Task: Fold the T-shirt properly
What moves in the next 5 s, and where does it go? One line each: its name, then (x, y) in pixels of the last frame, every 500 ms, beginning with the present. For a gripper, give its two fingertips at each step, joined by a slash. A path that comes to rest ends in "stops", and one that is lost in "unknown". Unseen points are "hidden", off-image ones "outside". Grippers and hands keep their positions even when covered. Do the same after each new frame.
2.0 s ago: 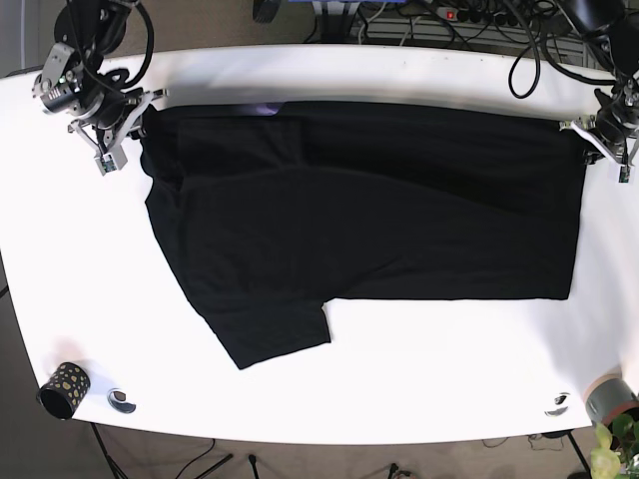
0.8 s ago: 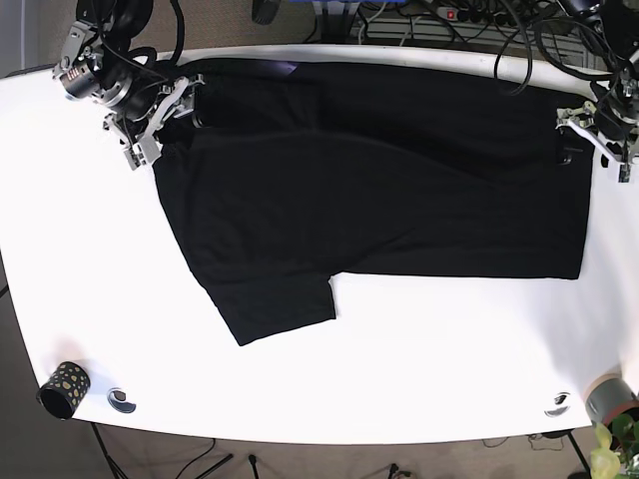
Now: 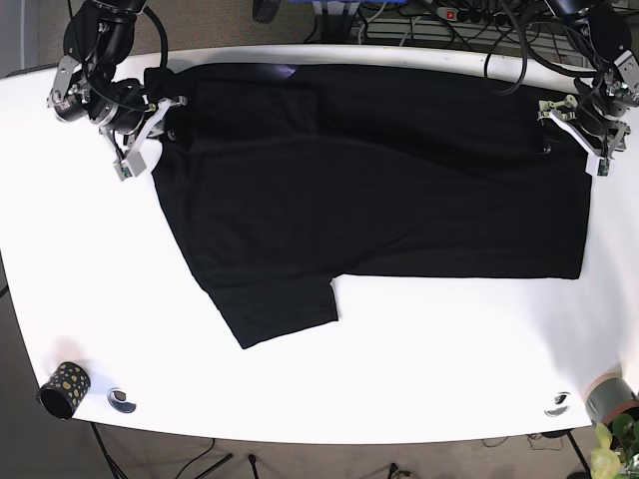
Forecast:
robot's left gripper: (583, 156)/(543, 151) (594, 169)/(552, 161) (599, 201)/(556, 194) (596, 230)/(554, 224) (597, 252)/(556, 253) (598, 249)/(557, 250) (618, 256)/(583, 271) (593, 265)/(560, 279) (582, 266)/(567, 272) (567, 282)/(566, 282) (572, 285)/(571, 285)
robot's right gripper: (180, 136)/(171, 139) (166, 164)/(156, 166) (166, 192)/(145, 198) (176, 248)/(154, 254) (206, 288)/(181, 291) (221, 281)/(196, 282) (233, 278)/(219, 279) (231, 276)/(226, 276) (229, 277)/(224, 278) (224, 278)/(219, 279) (206, 282)/(200, 284)

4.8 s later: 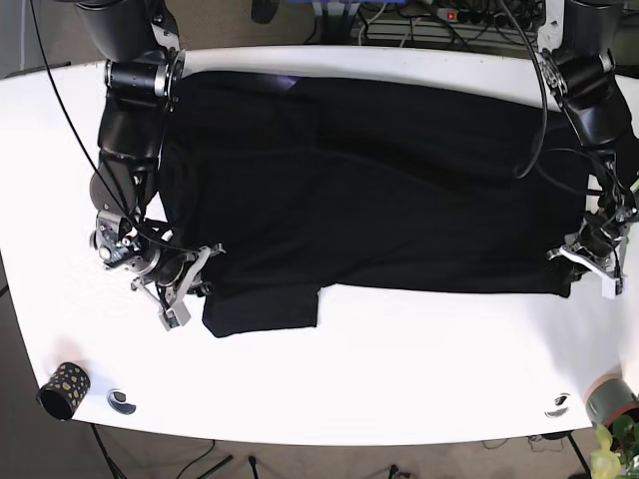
black T-shirt: (357, 192) (361, 183) (368, 157) (363, 136) (357, 125) (355, 123) (356, 123) (355, 141) (352, 170) stops
robot's left gripper: (568, 284)/(567, 284) (571, 275)/(570, 275) (599, 238)/(598, 238) (595, 199)/(594, 199) (589, 164)/(588, 164) (604, 174)/(566, 175) (564, 168)/(525, 165) (567, 181)/(529, 180) (562, 195)/(526, 198) stops
robot's right gripper: (212, 285)/(207, 287) (187, 273)/(181, 276) (184, 214)/(178, 218) (185, 153)/(179, 156) (180, 124)/(174, 126) (206, 124)/(167, 139) (220, 118)/(201, 126) (203, 148)/(192, 152) (182, 230)/(148, 241) (202, 234)/(165, 242) (232, 225)/(196, 234)

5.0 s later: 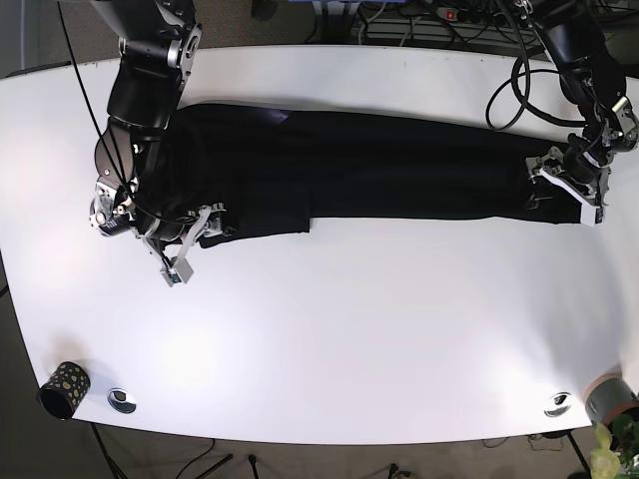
black T-shirt: (352, 170) (353, 169) (353, 165) (354, 167) (357, 176) (359, 186) (361, 194) (359, 198) stops
robot's left gripper: (562, 194)/(526, 197) (562, 192)/(526, 195) (562, 191)/(526, 193) (562, 191)/(526, 193) (562, 191)/(526, 194) (562, 192)/(526, 194) (557, 207)/(521, 208) (584, 215)/(546, 216) (582, 181)/(548, 190) (581, 183)/(547, 192) (595, 181)/(562, 189)
robot's right gripper: (232, 225)/(196, 234) (215, 243)/(214, 244) (196, 195)/(195, 196) (175, 174)/(134, 178) (225, 155)/(190, 167) (214, 149)/(194, 155) (214, 189)/(195, 194) stops

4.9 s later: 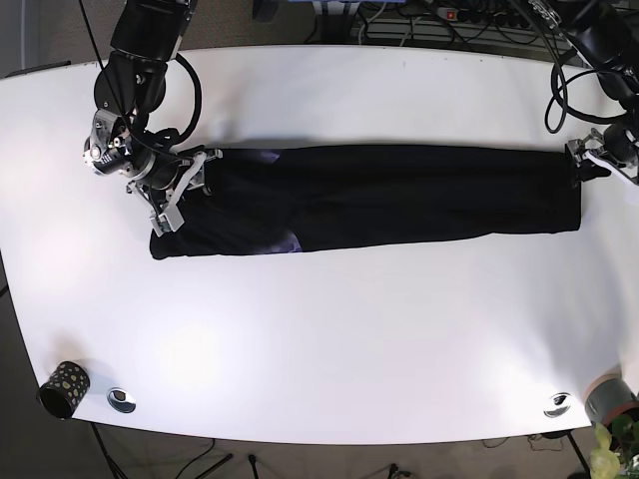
black T-shirt: (359, 198) (347, 201) (334, 204) (321, 207) (305, 207) (297, 205) (297, 205) (297, 205) (297, 205) (297, 205) (299, 200)
robot's left gripper: (595, 177)/(562, 185) (582, 196)/(548, 201) (556, 198)/(551, 199) (480, 239)/(475, 236) (377, 238)/(372, 236) (328, 230)/(307, 217) (300, 250)/(269, 221) (406, 240)/(373, 219) (449, 208)/(419, 193) stops
robot's right gripper: (212, 189)/(193, 194) (212, 189)/(192, 194) (212, 189)/(192, 194) (212, 189)/(193, 194) (212, 189)/(193, 194) (212, 189)/(193, 195) (212, 189)/(193, 195) (187, 220)/(154, 224) (159, 216)/(124, 205) (187, 216)/(155, 204) (199, 205)/(193, 204)

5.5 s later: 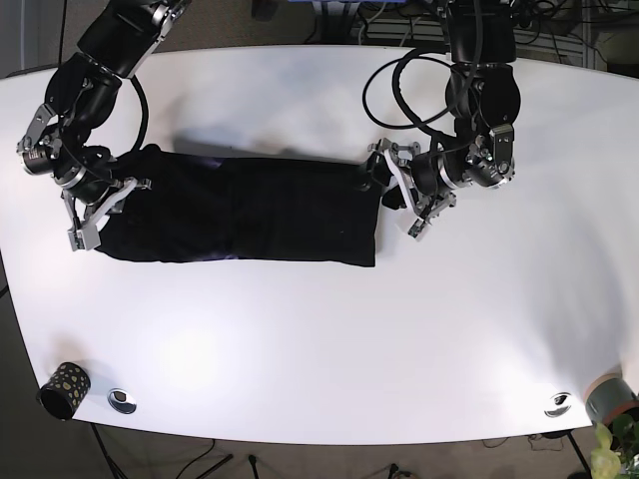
black T-shirt: (244, 210) (243, 206) (251, 211) (260, 217) (286, 219) (299, 220) (304, 221) (309, 222) stops
robot's left gripper: (390, 205)/(362, 187) (380, 231)/(370, 225) (340, 228)/(340, 228) (340, 219)/(340, 219) (339, 215)/(339, 214) (339, 214)/(339, 214) (347, 223)/(346, 223) (422, 229)/(422, 229) (439, 253)/(439, 253) (372, 247)/(371, 246) (316, 220)/(316, 219)
robot's right gripper: (141, 219)/(136, 219) (141, 212)/(137, 212) (141, 214)/(137, 214) (174, 236)/(169, 237) (268, 243)/(263, 245) (322, 244)/(303, 253) (335, 229)/(298, 255) (317, 209)/(279, 235) (381, 157)/(348, 190) (326, 201)/(290, 228) (259, 269)/(249, 273)

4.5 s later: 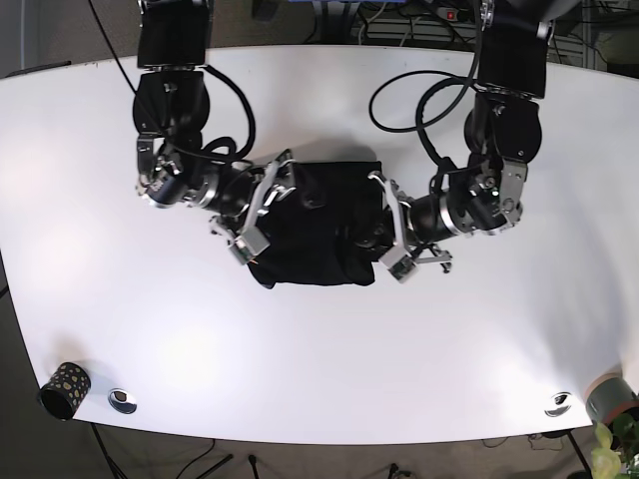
black T-shirt: (310, 224) (310, 224) (315, 224) (325, 224) (326, 224) (326, 224) (326, 224) (326, 224) (326, 224) (340, 236) (371, 231)
robot's left gripper: (372, 247)/(371, 246) (316, 220)/(316, 219) (360, 207)/(359, 206) (395, 207)/(395, 207) (402, 238)/(401, 237) (353, 212)/(352, 212) (370, 190)/(369, 189) (391, 219)/(390, 218) (377, 219)/(376, 218) (407, 248)/(407, 247) (458, 304)/(458, 304)
robot's right gripper: (326, 201)/(290, 228) (259, 269)/(249, 273) (260, 266)/(251, 267) (242, 276)/(233, 278) (266, 278)/(256, 282) (355, 262)/(346, 268) (366, 299)/(356, 303) (271, 306)/(261, 310) (234, 271)/(224, 275) (257, 255)/(248, 259) (295, 218)/(285, 225)

